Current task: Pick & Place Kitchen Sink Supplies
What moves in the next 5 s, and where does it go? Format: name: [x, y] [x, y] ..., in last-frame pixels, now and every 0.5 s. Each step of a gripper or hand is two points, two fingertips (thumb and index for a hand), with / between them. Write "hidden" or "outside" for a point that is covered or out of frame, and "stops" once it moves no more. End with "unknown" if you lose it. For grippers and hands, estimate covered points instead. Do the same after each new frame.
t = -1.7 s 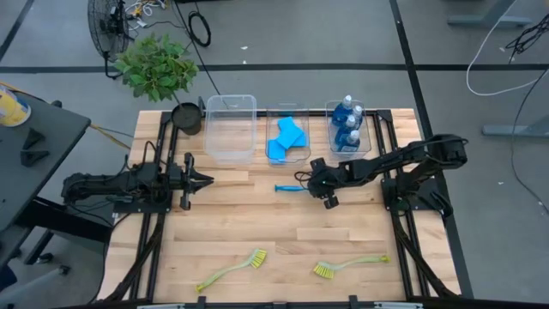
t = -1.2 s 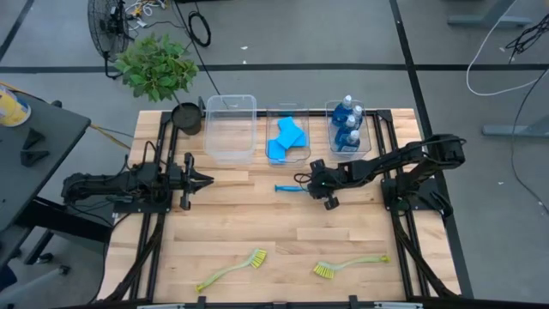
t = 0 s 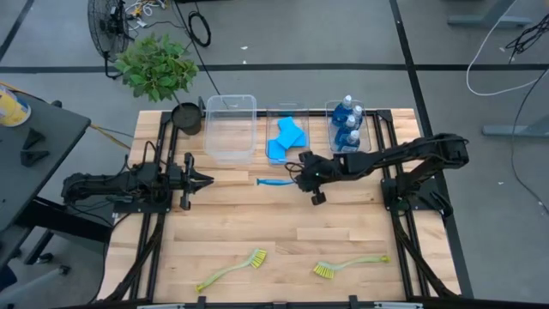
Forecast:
blue dish brush: [294, 182] [276, 161] [259, 138] [251, 126] [242, 113] [236, 101] [242, 100] [243, 104] [236, 110] stops
human hand: outside outside outside outside [301, 279]/[281, 291] [292, 262]/[271, 271] [294, 251]/[274, 257] [296, 251]/[275, 255] [296, 251]/[275, 253] [297, 254]/[279, 261] outside
robot's right gripper: [296, 182]/[296, 181] [278, 164]/[278, 162] [264, 137]/[263, 135] [256, 125]/[255, 124] [250, 113]/[249, 112] [237, 97]/[236, 95] [248, 98]/[247, 97] [251, 104]/[249, 102] stops

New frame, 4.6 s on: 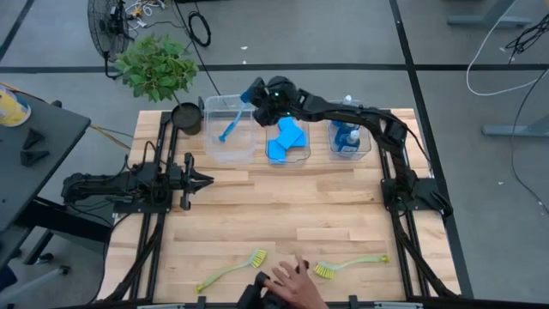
robot's right gripper: [250, 101]/[248, 98] [253, 109]/[253, 104] [260, 153]/[259, 148] [272, 194]/[269, 189] [308, 229]/[304, 225] [341, 256]/[338, 251] [359, 260]/[356, 256] [363, 274]/[357, 267] [356, 276]/[347, 266] [350, 270]/[343, 259] [350, 268]/[343, 258]

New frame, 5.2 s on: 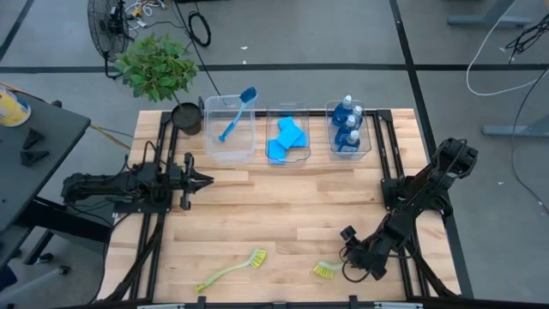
yellow-green dish brush: [348, 265] [350, 266] [350, 268] [342, 275] [318, 273] [287, 243] [269, 199] [262, 151] [255, 110] [243, 88] [237, 82]
robot's right gripper: [352, 267]/[344, 257] [352, 266]/[347, 259] [350, 264]/[349, 262] [345, 272]/[344, 270] [320, 274]/[319, 272] [289, 245]/[289, 242] [269, 205]/[269, 202] [260, 155]/[260, 152] [261, 116]/[261, 114] [242, 96]/[243, 94] [233, 84]/[235, 83]

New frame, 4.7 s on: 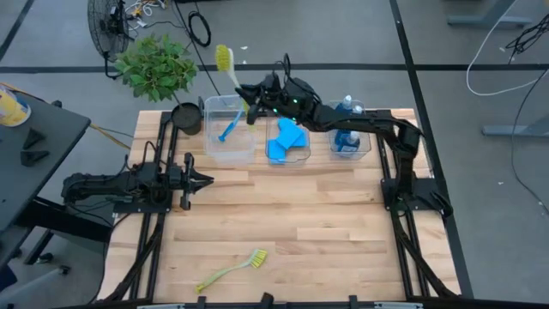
yellow-green dish brush: [237, 83] [237, 82] [238, 80] [238, 78] [236, 75] [232, 74] [231, 81] [229, 90] [229, 98] [228, 101] [233, 112]
robot's right gripper: [236, 88]/[237, 87] [234, 85]/[235, 84] [238, 79]/[239, 79] [238, 81]/[239, 80] [235, 75]/[237, 74] [232, 77]/[233, 76] [231, 83]/[233, 81] [228, 94]/[230, 92] [229, 101]/[231, 100] stops

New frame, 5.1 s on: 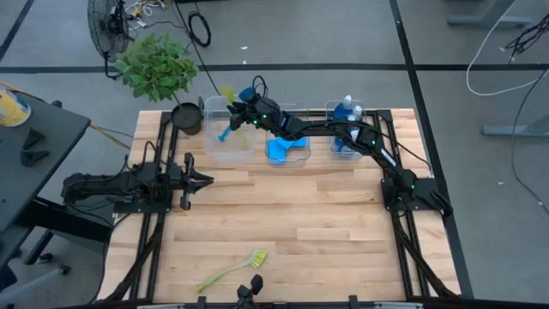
robot's right gripper: [228, 105]/[232, 103] [226, 103]/[231, 100] [218, 119]/[222, 113] [219, 151]/[221, 144] [225, 206]/[223, 197] [231, 251]/[226, 241] [235, 278]/[230, 268] [241, 272]/[237, 261] stops

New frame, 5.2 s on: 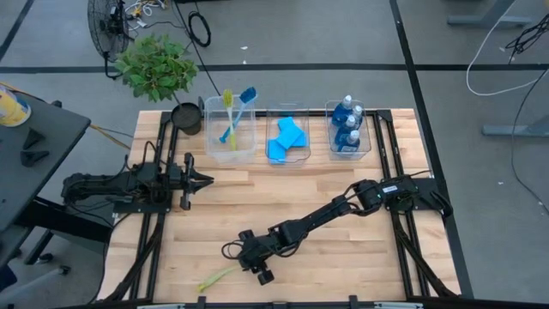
yellow-green dish brush: [233, 269] [231, 261] [229, 253] [222, 230] [226, 170] [233, 132] [237, 112] [242, 108] [244, 112] [243, 118] [243, 122]
human hand: outside outside outside outside outside outside [306, 303]/[293, 306] [302, 287]/[283, 294] [291, 272]/[271, 281] [283, 267]/[265, 276] [283, 266]/[265, 275]
robot's right gripper: [244, 270]/[240, 263] [242, 270]/[240, 267] [241, 262]/[239, 258] [234, 229]/[233, 226] [237, 176]/[236, 172] [243, 138]/[243, 134] [246, 108]/[246, 104] [248, 104]/[247, 101] [249, 102]/[247, 100] [247, 112]/[245, 110] [247, 118]/[244, 116]

